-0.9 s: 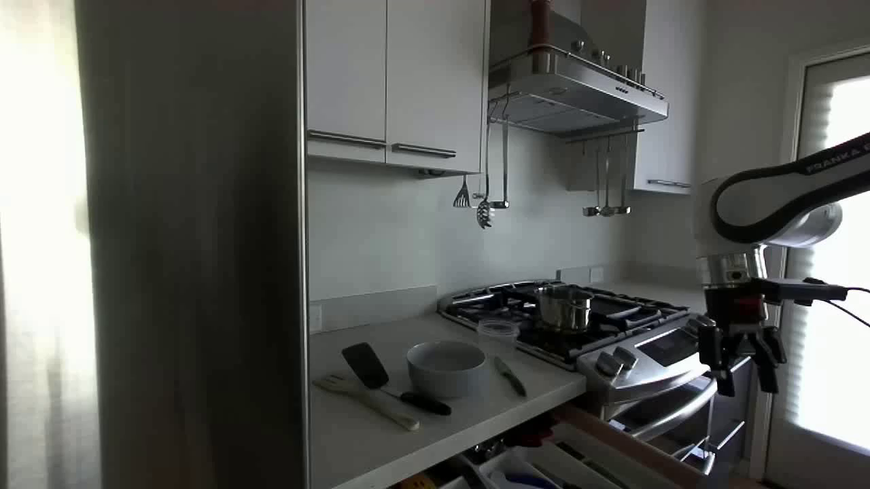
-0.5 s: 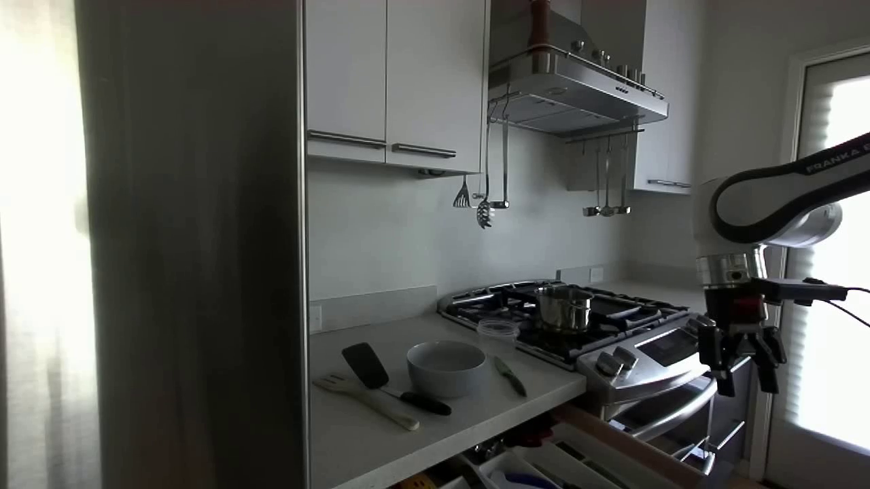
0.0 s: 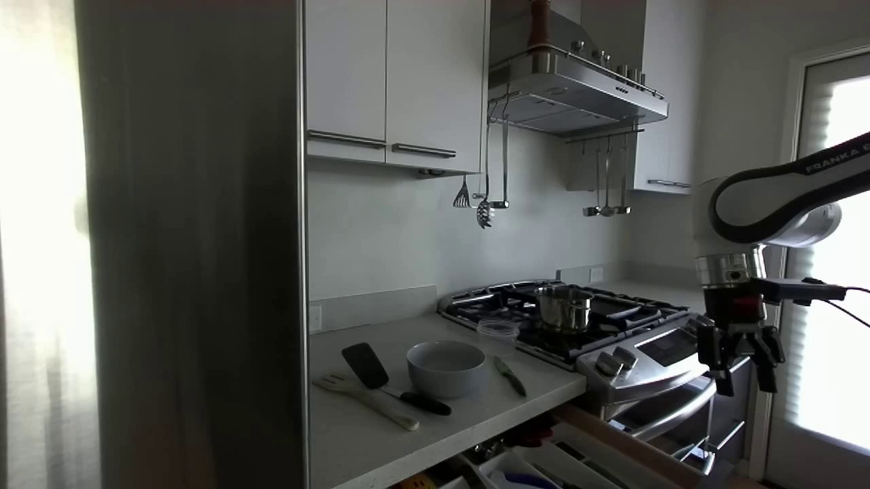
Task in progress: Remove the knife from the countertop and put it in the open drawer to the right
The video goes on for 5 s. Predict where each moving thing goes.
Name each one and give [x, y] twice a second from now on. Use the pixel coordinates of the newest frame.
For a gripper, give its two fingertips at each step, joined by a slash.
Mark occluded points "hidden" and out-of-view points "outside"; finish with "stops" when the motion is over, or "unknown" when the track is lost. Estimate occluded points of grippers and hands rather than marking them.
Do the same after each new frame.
knife with dark handle: [510, 376] [510, 376] [510, 376] [510, 376] [510, 376] [510, 376] [510, 376] [510, 376] [512, 376] [523, 375] [542, 377]
gripper: [768, 393]/[729, 397] [682, 369]/[644, 375] [608, 359]/[569, 360] [604, 358]/[565, 359] [600, 359]/[561, 360] [573, 366]/[534, 366] [552, 375]/[514, 374] [546, 385]/[512, 385] [536, 387]/[517, 388] [539, 388]/[529, 389] [557, 390]/[546, 392]

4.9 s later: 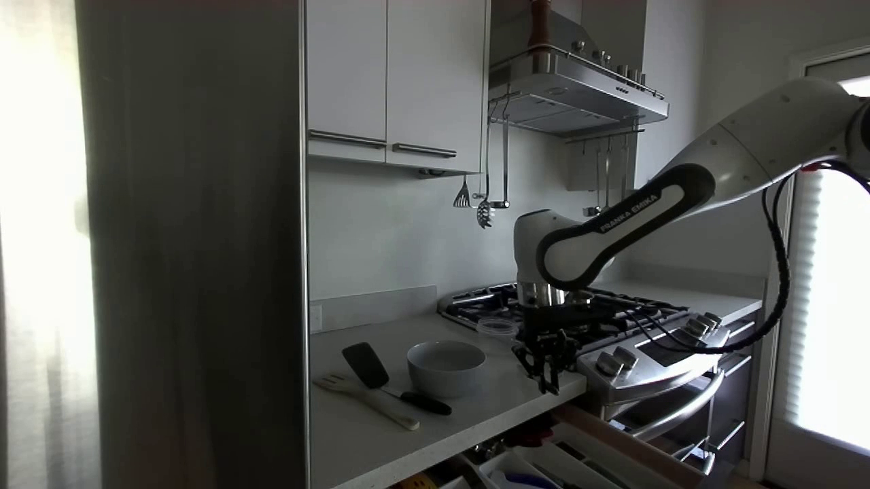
knife with dark handle: [537, 376] [576, 385] [603, 391] [624, 397] [637, 421] [646, 446] [629, 453] [619, 460] [611, 467] stops
gripper: [554, 390]/[543, 392] [592, 390]/[582, 394] [644, 399]/[633, 404] [645, 399]/[634, 404] [663, 431]/[653, 438] [672, 452]/[663, 461] [651, 458]/[644, 466] [648, 469]/[641, 477] [646, 472]/[636, 486] [621, 434]/[595, 462] [587, 379]/[555, 402]

